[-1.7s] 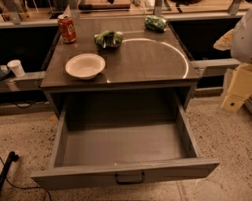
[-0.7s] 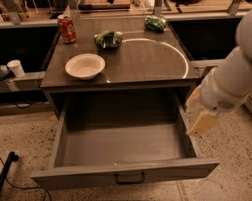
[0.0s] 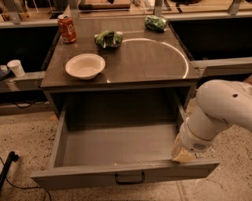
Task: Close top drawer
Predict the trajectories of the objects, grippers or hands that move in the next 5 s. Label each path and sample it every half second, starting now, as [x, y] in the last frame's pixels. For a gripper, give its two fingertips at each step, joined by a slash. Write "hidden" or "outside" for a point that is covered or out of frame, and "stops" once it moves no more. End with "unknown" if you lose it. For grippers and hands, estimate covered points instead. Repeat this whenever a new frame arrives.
gray drawer with black handle: [124, 137] [124, 138] [124, 139] [124, 139] [124, 139] [124, 139] [124, 139] [124, 138] [124, 137] [124, 129] [124, 123]
robot gripper with yellow fingers: [173, 155]/[174, 160] [171, 155]/[173, 160] [170, 154]/[172, 160] [170, 156]/[172, 161] [171, 166]/[173, 172] [170, 173]/[172, 178] [169, 176]/[171, 182] [168, 176]/[171, 188] [167, 171]/[176, 199] [167, 157]/[182, 199] [168, 154]/[177, 199]

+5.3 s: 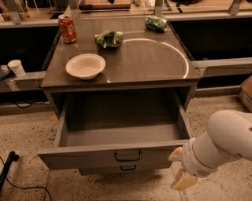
gray drawer with black handle: [124, 123] [124, 123] [123, 121] [123, 117] [122, 111] [122, 110] [122, 108] [122, 103] [122, 100] [121, 98] [121, 97]
robot gripper with yellow fingers: [169, 159]/[172, 187] [167, 161]/[169, 165] [162, 154]/[163, 159] [158, 148]/[159, 152] [153, 137]/[154, 141] [152, 137]/[153, 141] [148, 136]/[149, 139] [143, 132]/[144, 136] [139, 130]/[140, 133] [136, 127]/[137, 131] [135, 127]/[136, 130]

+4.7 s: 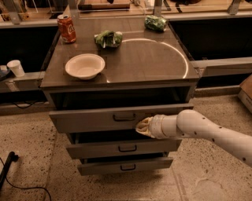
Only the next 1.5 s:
robot gripper with yellow fingers: [136, 127]/[136, 130] [135, 127]/[136, 130] [136, 124]/[136, 140] [137, 121]/[136, 149]

